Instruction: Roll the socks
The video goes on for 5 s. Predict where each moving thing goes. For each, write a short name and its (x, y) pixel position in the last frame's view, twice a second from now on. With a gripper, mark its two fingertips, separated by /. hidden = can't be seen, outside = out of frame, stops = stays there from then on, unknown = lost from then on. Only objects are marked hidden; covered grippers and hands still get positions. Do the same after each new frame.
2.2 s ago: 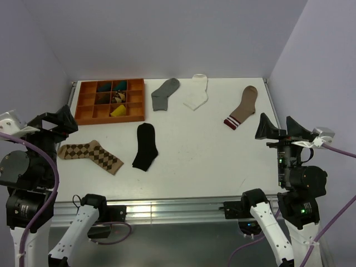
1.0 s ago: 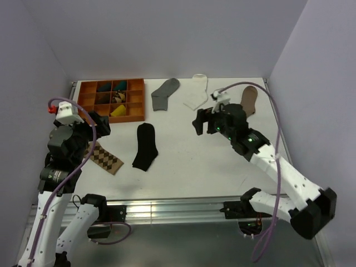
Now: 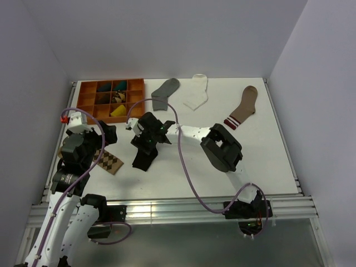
black sock: (146, 147) (156, 145) (171, 139) (173, 134) stops
robot's right gripper: (142, 152)/(148, 142) (152, 154)/(158, 145) (170, 142)/(180, 136) (170, 136)/(179, 130) (160, 145)/(167, 139) (160, 153)/(166, 147) (161, 152)/(166, 147) (161, 152)/(165, 148) (161, 152)/(165, 148) stops

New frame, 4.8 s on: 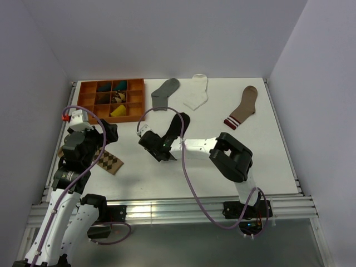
robot's left gripper: (96, 129)/(115, 125) (96, 129)/(115, 125) (98, 130)/(117, 125) (113, 135)/(129, 129) (133, 139)/(147, 133) (145, 143)/(153, 138) (154, 145)/(158, 142) (157, 145)/(162, 141) (156, 146)/(162, 141) (157, 143)/(161, 140) (157, 143)/(161, 140)
robot's right gripper: (160, 154)/(164, 150) (160, 154)/(164, 150) (162, 151)/(162, 151) (162, 151)/(162, 151) (165, 151)/(165, 151) (167, 149)/(167, 149) stops

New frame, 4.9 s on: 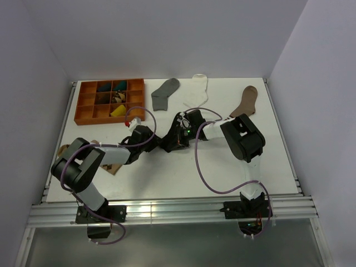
robot's left gripper: (157, 143)/(161, 139) (159, 141)/(159, 141) (159, 140)/(159, 140) (160, 140)/(160, 140) (160, 140)/(160, 140) (160, 140)/(160, 140) (159, 142)/(159, 142) (154, 142)/(158, 140) (148, 143)/(155, 138) (152, 148)/(158, 144) (151, 149)/(155, 147)

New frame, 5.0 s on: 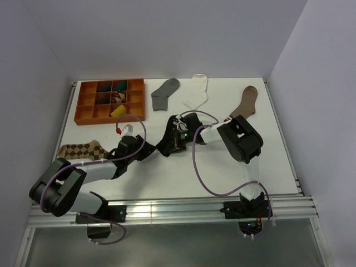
robot's left gripper: (152, 150)/(155, 147) (153, 151)/(156, 149) (155, 149)/(158, 147) (156, 148)/(160, 146) (157, 146)/(159, 144) (157, 144)/(158, 144) (158, 144)/(158, 143) (158, 143)/(159, 143) (158, 143)/(159, 143) (157, 144)/(159, 143) (153, 146)/(160, 142)
robot's right gripper: (164, 153)/(164, 153) (164, 153)/(164, 153) (164, 153)/(164, 153) (164, 153)/(164, 153) (163, 152)/(163, 152) (162, 149)/(165, 151) (167, 147)/(172, 146) (162, 148)/(168, 144) (164, 150)/(168, 147) (167, 147)/(167, 147) (167, 144)/(167, 144)

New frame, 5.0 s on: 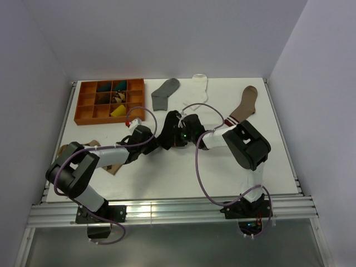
robot's left gripper: (154, 146)/(160, 143) (150, 146)/(157, 141) (152, 143)/(157, 138) (154, 141)/(158, 137) stops
robot's right gripper: (167, 145)/(167, 145) (166, 144)/(166, 144) (166, 145)/(166, 145) (166, 145)/(166, 145) (166, 145)/(166, 145) (167, 143)/(172, 142) (163, 149)/(169, 143) (161, 152)/(166, 145) (160, 150)/(165, 144) stops

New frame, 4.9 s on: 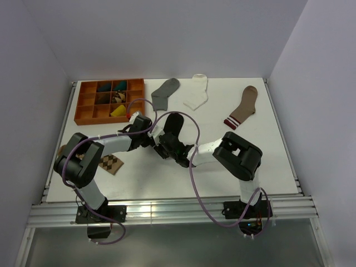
black sock: (171, 132) (172, 134) (173, 138) (175, 139) (177, 140) stops
robot's left gripper: (155, 140)/(155, 140) (153, 142)/(155, 141) (148, 146)/(156, 139) (156, 146)/(163, 141) (162, 146)/(167, 141) (165, 147)/(169, 144) (167, 146)/(167, 146) (166, 146)/(166, 146) (165, 147)/(165, 147) (164, 149)/(164, 149) (167, 148)/(167, 148)
robot's right gripper: (158, 149)/(162, 145) (160, 148)/(160, 148) (166, 151)/(166, 151) (170, 153)/(170, 153) (171, 153)/(171, 153) (171, 152)/(171, 152) (171, 151)/(173, 152) (176, 135)/(181, 135) (178, 132)/(183, 132) stops

